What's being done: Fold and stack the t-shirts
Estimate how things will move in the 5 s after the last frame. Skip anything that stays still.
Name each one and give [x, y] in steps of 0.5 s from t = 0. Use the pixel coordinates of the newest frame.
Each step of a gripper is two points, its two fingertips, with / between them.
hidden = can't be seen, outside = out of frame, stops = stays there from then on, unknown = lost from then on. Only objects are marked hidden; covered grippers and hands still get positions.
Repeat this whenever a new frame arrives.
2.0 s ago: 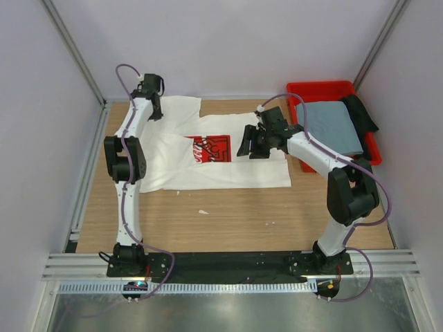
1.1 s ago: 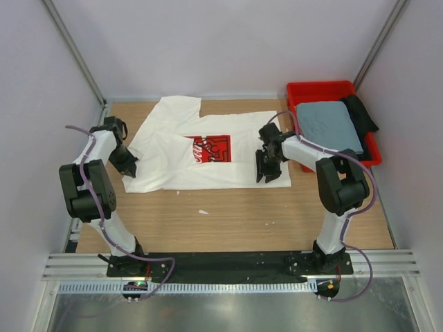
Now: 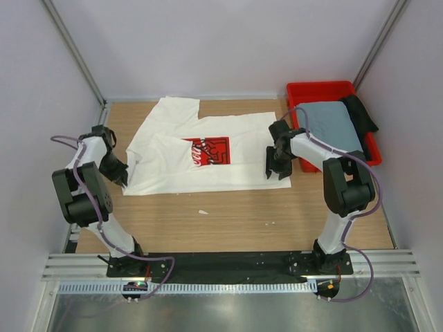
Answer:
white t-shirt with red print: [206, 150] [206, 151] [204, 153] [202, 157] [203, 160] [204, 164] stops
robot's left gripper: [124, 186]/[126, 185] [149, 186]/[150, 184] [143, 194]/[144, 193] [132, 177]/[137, 172] [140, 194]/[144, 190] [132, 197]/[138, 191] [129, 140]/[135, 133] [140, 127]/[146, 124] [140, 133]/[146, 131] [144, 131]/[149, 129] [147, 130]/[149, 129]
robot's right gripper: [269, 178]/[279, 179] [267, 171]/[281, 172] [269, 183]/[283, 185] [262, 165]/[278, 167] [263, 177]/[278, 179] [264, 172]/[282, 173] [263, 128]/[281, 130] [266, 127]/[282, 130] [278, 126]/[292, 129] [276, 128]/[290, 131] [273, 128]/[286, 131]

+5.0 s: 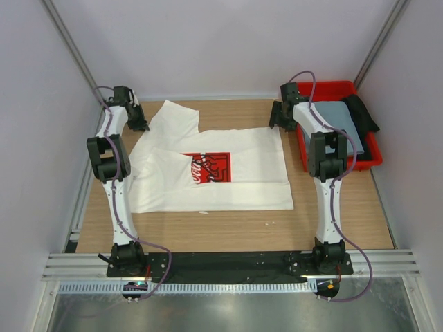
white t-shirt with red print: [205, 165] [205, 165] [205, 165] [205, 165] [205, 165] [206, 165] [206, 167] [206, 172] [206, 175] stops
robot's left gripper: [147, 130]/[149, 129] [148, 130]/[149, 129] [150, 129]/[150, 129] [149, 128]/[149, 128] [144, 126]/[144, 126] [140, 125]/[140, 125] [135, 126]/[135, 126] [132, 138]/[132, 138] [131, 147]/[131, 147] [130, 157]/[130, 157] [129, 161]/[129, 161]
robot's right gripper: [273, 128]/[286, 130] [272, 126]/[284, 128] [276, 127]/[281, 128] [278, 128]/[278, 128] [280, 123]/[280, 123] [284, 126]/[284, 126] [285, 131]/[285, 131] [287, 139]/[287, 139] [289, 145]/[289, 145] [289, 157]/[289, 157] [289, 161]/[289, 161]

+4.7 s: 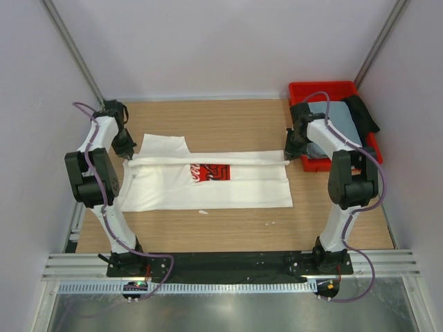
robot's left gripper: [130, 159]/[130, 159] [129, 163]/[129, 163] [129, 167]/[129, 167] [129, 170]/[129, 170] [120, 173]/[129, 168] [166, 150]/[174, 147] [202, 155]/[209, 155] [205, 164]/[211, 164] [198, 181]/[203, 182] [209, 158]/[214, 158] [186, 142]/[197, 142]
robot's right gripper: [289, 160]/[289, 160] [289, 161]/[289, 161] [288, 165]/[288, 165] [288, 167]/[288, 167] [285, 164]/[294, 165] [261, 152]/[271, 154] [256, 156]/[261, 158] [256, 160]/[261, 162] [256, 160]/[261, 162] [259, 160]/[264, 162] [251, 160]/[259, 162]

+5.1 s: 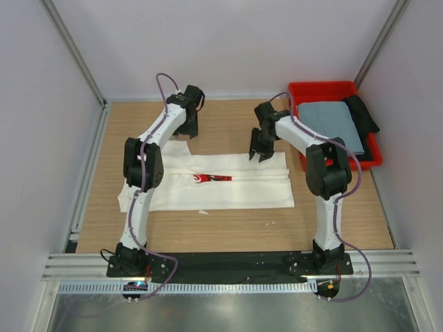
robot's left gripper: [180, 137]/[191, 137] [182, 142]/[189, 142] [183, 144]/[183, 144] [170, 150]/[170, 150] [170, 185]/[170, 185] [161, 191]/[173, 188] [153, 173]/[166, 168] [143, 168]/[157, 163] [147, 169]/[162, 165] [164, 159]/[176, 158] [161, 161]/[172, 162]
robot's right gripper: [251, 159]/[259, 161] [253, 160]/[262, 162] [253, 160]/[262, 162] [253, 162]/[262, 163] [255, 164]/[264, 166] [254, 164]/[263, 166] [253, 172]/[256, 172] [252, 179]/[257, 180] [208, 166]/[219, 167] [214, 177]/[226, 177] [222, 175]/[234, 176]

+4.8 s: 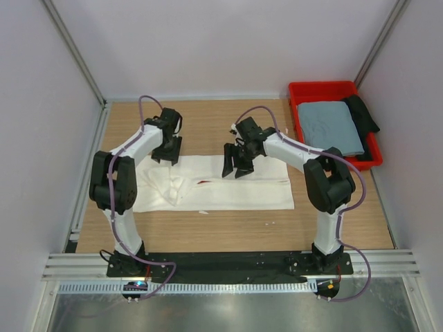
robot's left gripper: [161, 162]/[173, 164] [163, 162]/[171, 163] [164, 164]/[170, 166] [165, 167]/[168, 168] [157, 170]/[157, 170] [146, 193]/[146, 193] [143, 191]/[143, 191] [143, 192]/[143, 192] [141, 193]/[141, 193] [133, 207]/[133, 207] [138, 216]/[138, 216]
robot's right gripper: [223, 176]/[235, 177] [223, 177]/[235, 178] [223, 177]/[235, 178] [223, 178]/[234, 179] [215, 177]/[226, 177] [179, 209]/[190, 202] [177, 204]/[182, 200] [169, 205]/[175, 201] [170, 204]/[171, 204] [169, 214]/[169, 214] [175, 210]/[175, 210]

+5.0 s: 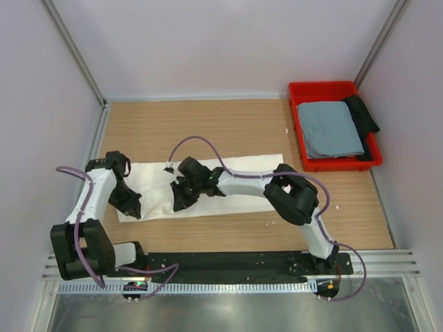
robot's left gripper: [138, 218]/[138, 218] [133, 219]/[133, 219] [135, 220]/[135, 220] [131, 195]/[131, 195] [132, 188]/[132, 188] [127, 186]/[133, 181] [135, 200]/[139, 197] [141, 203]/[143, 201] [138, 208]/[141, 206] [131, 205]/[137, 200] [139, 201]/[146, 190]
robot's right gripper: [175, 210]/[175, 210] [176, 212]/[176, 212] [181, 208]/[181, 208] [182, 187]/[182, 187] [181, 184]/[181, 184] [177, 173]/[184, 172] [189, 187]/[196, 185] [182, 192]/[188, 190] [188, 195]/[188, 195] [187, 192]/[193, 191] [211, 167]/[227, 163]

